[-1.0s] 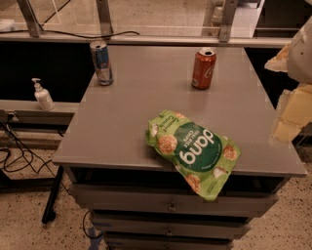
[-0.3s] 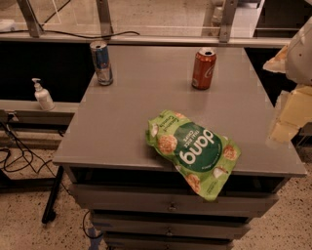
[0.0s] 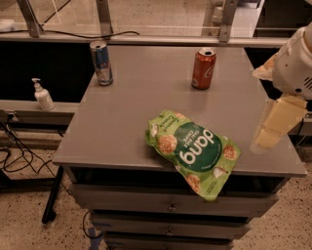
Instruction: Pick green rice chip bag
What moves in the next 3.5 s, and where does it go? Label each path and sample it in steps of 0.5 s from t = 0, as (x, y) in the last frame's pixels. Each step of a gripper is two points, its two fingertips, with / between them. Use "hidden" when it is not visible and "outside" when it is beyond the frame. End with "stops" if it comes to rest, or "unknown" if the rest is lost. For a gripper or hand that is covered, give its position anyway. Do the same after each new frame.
green rice chip bag: (194, 152) (194, 152) (194, 152) (194, 150) (194, 147) (196, 142) (207, 125) (216, 110)
robot gripper: (257, 149)/(253, 74) (230, 160)/(232, 91) (203, 166)/(212, 106) (197, 161)/(205, 120) (191, 156)/(197, 133) (191, 148)/(194, 139) (203, 128)/(205, 122) (213, 112)/(214, 106)

